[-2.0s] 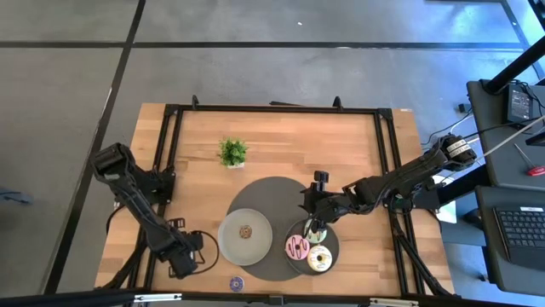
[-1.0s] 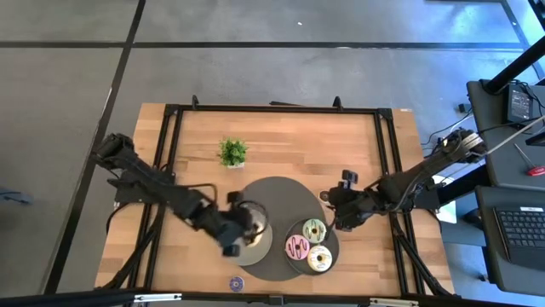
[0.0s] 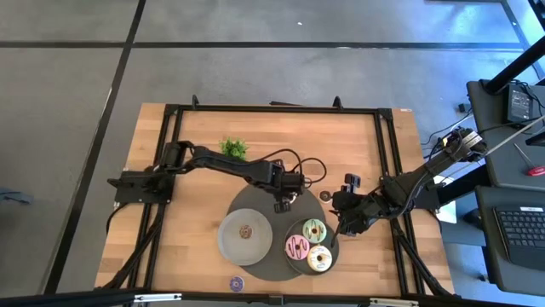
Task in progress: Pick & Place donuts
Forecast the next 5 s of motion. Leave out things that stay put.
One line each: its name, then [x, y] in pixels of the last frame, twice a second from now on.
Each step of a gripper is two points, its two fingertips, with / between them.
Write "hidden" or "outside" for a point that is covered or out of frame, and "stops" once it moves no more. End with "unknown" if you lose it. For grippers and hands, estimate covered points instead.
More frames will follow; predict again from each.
large chocolate-drizzled donut: [288, 195] [288, 199] [291, 200] [291, 200] [290, 199] [290, 199] [290, 199] [302, 227] [310, 244] stops
robot's left gripper: [284, 188]/[285, 189] [284, 191]/[285, 194] [284, 189]/[285, 196] [281, 192]/[281, 200] [281, 212]/[279, 221] [277, 216]/[276, 225] stops
robot's right gripper: [330, 211]/[331, 199] [329, 211]/[331, 199] [328, 211]/[330, 199] [315, 204]/[318, 192] [294, 197]/[296, 186] [293, 196]/[295, 187] [294, 192]/[295, 192] [311, 233]/[311, 233] [313, 239]/[313, 237] [313, 240]/[313, 237] [317, 241]/[317, 231]

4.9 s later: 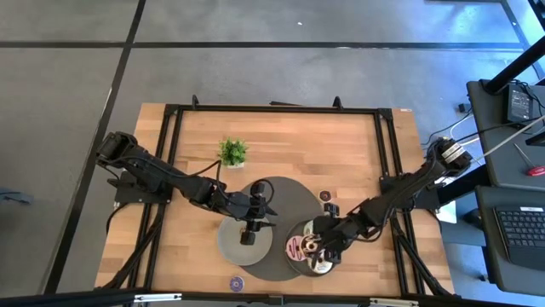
robot's left gripper: [277, 215]/[276, 224] [259, 260]/[255, 268] [243, 274]/[239, 283] [241, 276]/[237, 285] [240, 277]/[238, 286] [241, 277]/[238, 286] [240, 277]/[237, 286] [239, 280]/[238, 283] [237, 283]/[237, 284] [236, 250]/[236, 251] [236, 237]/[236, 237]
robot's right gripper: [315, 242]/[315, 233] [319, 226]/[320, 216] [316, 221]/[318, 211] stops

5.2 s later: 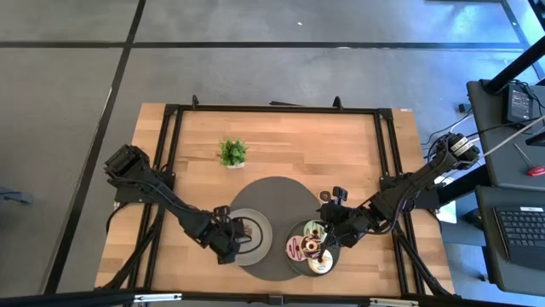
small dark chocolate donut: [325, 196] [325, 196] [325, 196] [325, 196] hidden hidden hidden hidden [281, 205] [282, 209] [282, 211]
robot's left gripper: [235, 236]/[235, 237] [235, 236]/[235, 237] [236, 233]/[237, 236] [237, 231]/[237, 235] [247, 215]/[247, 220] [256, 205]/[257, 210] stops
robot's right gripper: [315, 222]/[317, 212] [315, 222]/[317, 212] [315, 222]/[317, 212] [317, 220]/[319, 211] [327, 193]/[332, 186] [326, 194]/[332, 188] [327, 195]/[330, 191] [327, 195]/[327, 193] [292, 195]/[293, 194] [281, 208]/[282, 207] [282, 209]/[283, 207]

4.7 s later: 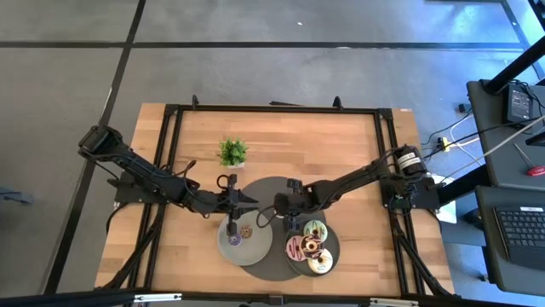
small dark chocolate donut: [282, 211] [283, 211] [283, 210] [284, 210] [284, 210] [284, 210] [284, 210] [284, 209] [284, 209] [284, 209] [269, 231]
robot's left gripper: [259, 202]/[259, 208] [259, 203]/[259, 208] [259, 199]/[260, 204] [264, 195]/[265, 200] [288, 204]/[288, 209] [286, 205]/[286, 210] [284, 205]/[284, 210] [284, 202]/[285, 206] [284, 202]/[285, 206] [284, 205]/[284, 205] [274, 225]/[274, 225]
robot's right gripper: [282, 209]/[282, 208] [282, 211]/[283, 205] [294, 205]/[295, 198] [324, 206]/[325, 199] stops

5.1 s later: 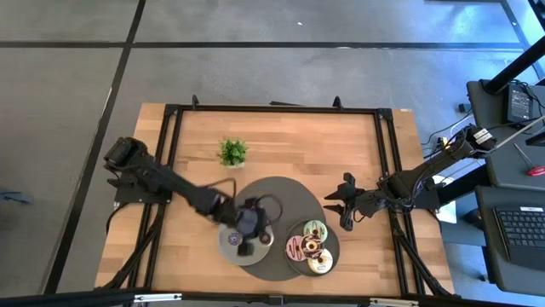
small dark chocolate donut: [265, 237] [249, 250] stops
robot's left gripper: [267, 233]/[267, 233] [249, 245]/[249, 245] [248, 243]/[248, 244] [249, 242]/[249, 243] [249, 242]/[249, 243] [249, 239]/[249, 244] [254, 224]/[254, 229] [251, 210]/[251, 215] [228, 182]/[228, 187] [221, 162]/[222, 166] [214, 157]/[215, 161]
robot's right gripper: [324, 207]/[325, 199] [323, 207]/[324, 200] [322, 207]/[323, 200] [323, 207]/[323, 200] [323, 207]/[323, 200] [323, 207]/[323, 200] [323, 207]/[324, 199] [325, 205]/[325, 197] [338, 203]/[336, 195] [349, 192]/[346, 185] [348, 191]/[346, 183]

